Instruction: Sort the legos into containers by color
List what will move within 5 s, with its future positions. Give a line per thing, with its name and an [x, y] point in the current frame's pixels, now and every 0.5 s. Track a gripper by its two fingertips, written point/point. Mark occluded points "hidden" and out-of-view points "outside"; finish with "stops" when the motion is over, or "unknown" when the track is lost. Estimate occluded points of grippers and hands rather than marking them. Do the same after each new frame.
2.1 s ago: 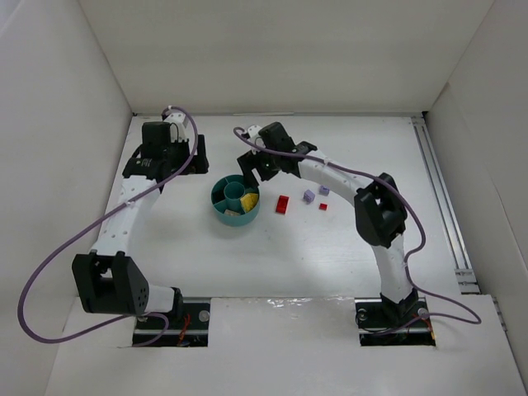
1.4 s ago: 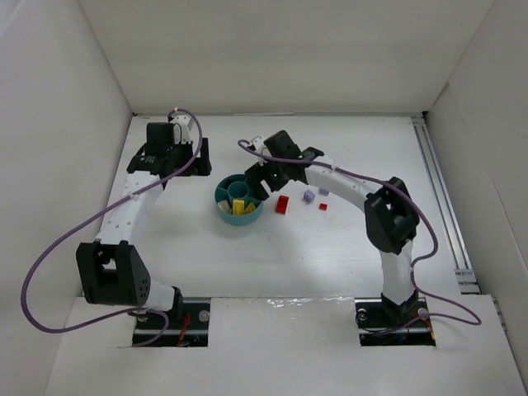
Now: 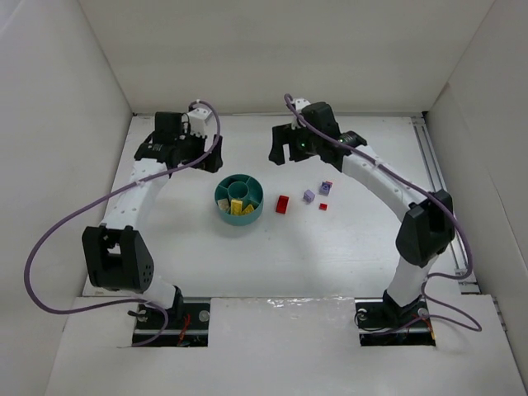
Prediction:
purple lego brick: [309, 196] [309, 196] [309, 196] [309, 196] [309, 196] [309, 196] [309, 196] [309, 196] [309, 196] [292, 187] [275, 188]
robot's right gripper: [270, 157]/[291, 151] [243, 158]/[263, 150] [243, 173]/[261, 161] [244, 183]/[262, 170] [248, 188]/[265, 175] [250, 191]/[267, 178] [290, 166]/[304, 160] [299, 195]/[314, 189] [302, 198]/[312, 193] [297, 189]/[301, 187] [262, 184]/[265, 181]

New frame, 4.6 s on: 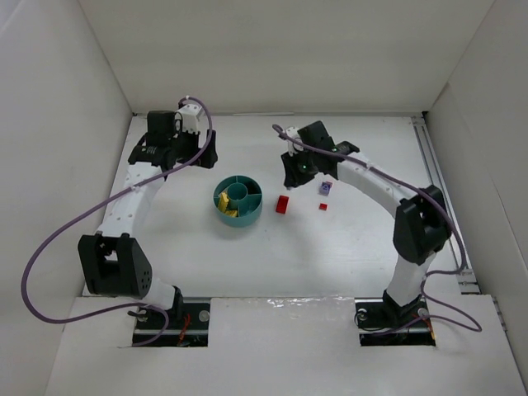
purple lego brick: [289, 186] [272, 188] [255, 191] [253, 195] [254, 200] [253, 205] [250, 210] stops
robot's left gripper: [189, 150]/[217, 157] [188, 149]/[216, 156] [186, 149]/[215, 155] [182, 157]/[211, 163] [178, 160]/[209, 166] [177, 163]/[207, 168] [177, 164]/[207, 169] [180, 162]/[209, 168] [187, 157]/[215, 165] stops
robot's right gripper: [286, 184]/[290, 182] [260, 185]/[263, 183] [252, 187]/[256, 188] [251, 188]/[256, 191] [254, 193]/[258, 196] [252, 200]/[257, 202] [247, 193]/[263, 200] [319, 171]/[335, 169] [327, 190]/[341, 178] [318, 187]/[329, 173] [318, 195]/[327, 183]

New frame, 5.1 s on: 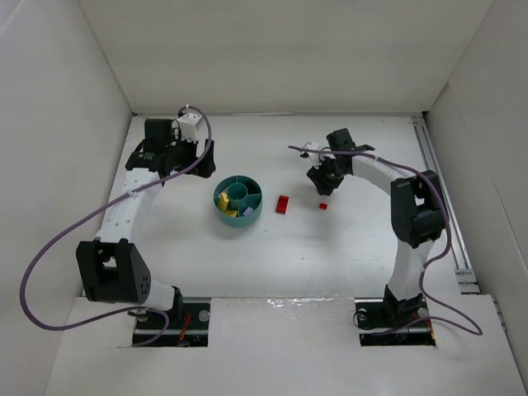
purple lego brick: hidden [319, 187] [265, 207] [256, 206] [247, 206] [249, 205] stops
robot's left gripper: [188, 159]/[215, 167] [188, 160]/[215, 168] [188, 158]/[215, 165] [187, 158]/[214, 165] [186, 158]/[214, 165] [185, 156]/[213, 164] [177, 151]/[207, 155] [174, 153]/[204, 156] [173, 156]/[204, 159] [173, 157]/[203, 159] [169, 158]/[199, 160]
robot's right gripper: [319, 193]/[326, 184] [317, 187]/[322, 182] [264, 204]/[268, 199] [245, 206]/[251, 203] [245, 204]/[251, 200] [259, 179]/[275, 174] [271, 182]/[290, 185] [279, 191]/[299, 196] [274, 199]/[294, 203] [276, 196]/[294, 200] [281, 199]/[289, 200]

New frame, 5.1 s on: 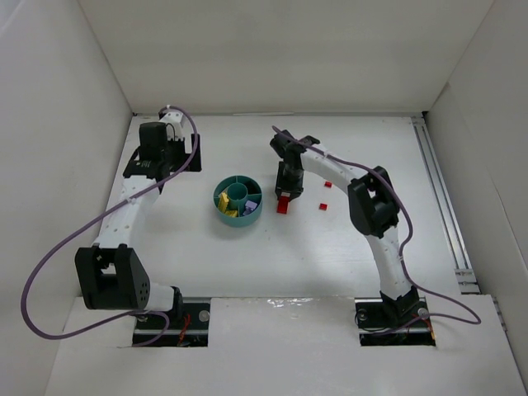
large red lego brick: [283, 205] [283, 143] [244, 173] [235, 170] [234, 184] [236, 195] stops
robot's left gripper: [169, 158]/[199, 160] [168, 146]/[199, 151] [171, 146]/[201, 152] [172, 148]/[202, 153] [172, 149]/[202, 154] [172, 147]/[202, 150] [172, 142]/[202, 148] [184, 138]/[210, 148] [187, 141]/[212, 151] stops
robot's right gripper: [281, 198]/[290, 200] [280, 135]/[288, 137] [241, 168]/[249, 165] [232, 167]/[240, 163] [231, 180]/[239, 176] [230, 180]/[248, 171] [318, 123]/[333, 124] [333, 174]/[345, 170] [338, 190]/[343, 180] [326, 190]/[330, 180] [326, 188]/[328, 182]

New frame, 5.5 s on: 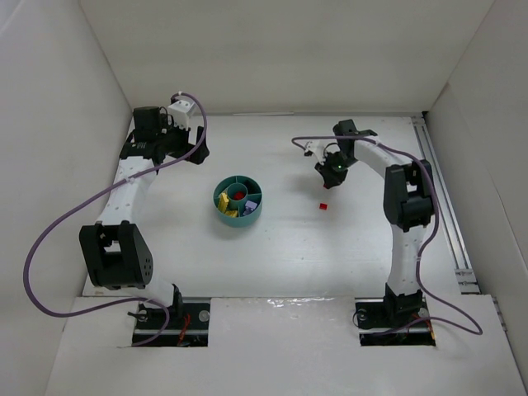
small red lego piece: [327, 185] [273, 159] [232, 181] hidden hidden hidden hidden hidden hidden hidden hidden
robot's right gripper: [327, 187]/[327, 185] [264, 158]/[265, 156] [232, 183]/[233, 182] [232, 188]/[233, 187] [231, 192]/[238, 185] [246, 177]/[253, 170] [317, 186]/[326, 184] [336, 198]/[342, 189] [325, 201]/[328, 191] [319, 211]/[322, 201] [322, 209]/[323, 205]

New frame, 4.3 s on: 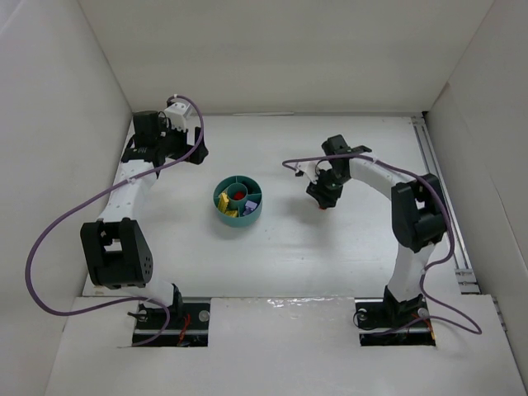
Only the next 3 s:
small red lego piece: [323, 206] hidden hidden hidden hidden hidden [235, 196]
robot's right gripper: [322, 208]/[325, 198] [320, 212]/[322, 203] [322, 209]/[323, 206] [283, 165]/[285, 163] [234, 173]/[236, 172] [231, 183]/[233, 182] [232, 190]/[236, 186]

